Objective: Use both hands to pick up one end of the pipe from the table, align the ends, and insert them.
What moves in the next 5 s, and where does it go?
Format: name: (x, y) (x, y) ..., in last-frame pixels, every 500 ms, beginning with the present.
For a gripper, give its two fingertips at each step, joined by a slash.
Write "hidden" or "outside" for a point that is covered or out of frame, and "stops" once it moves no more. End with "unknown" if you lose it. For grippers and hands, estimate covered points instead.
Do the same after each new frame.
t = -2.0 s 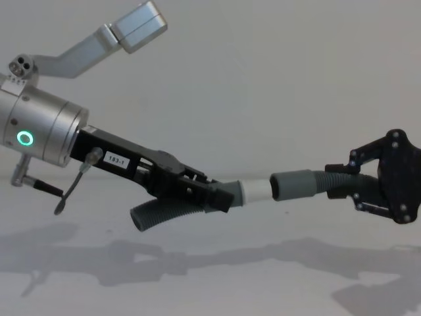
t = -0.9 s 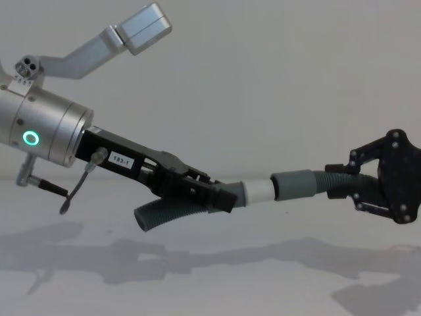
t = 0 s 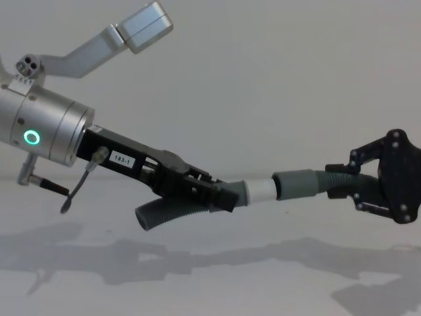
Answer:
gray hose with white connector: (206, 200) (205, 199) (202, 201) (198, 203) (200, 203) (203, 202) (205, 200) (207, 199) (211, 199) (216, 200) (216, 200)
robot's left gripper: (231, 194)/(235, 202) (231, 192)/(234, 200) (227, 194)/(230, 202) (223, 196)/(226, 204) (224, 196)/(228, 204) (228, 195)/(231, 203) (231, 194)/(234, 202) (232, 192)/(236, 200) (236, 192)/(240, 200) (242, 193)/(246, 201) (242, 193)/(246, 201)

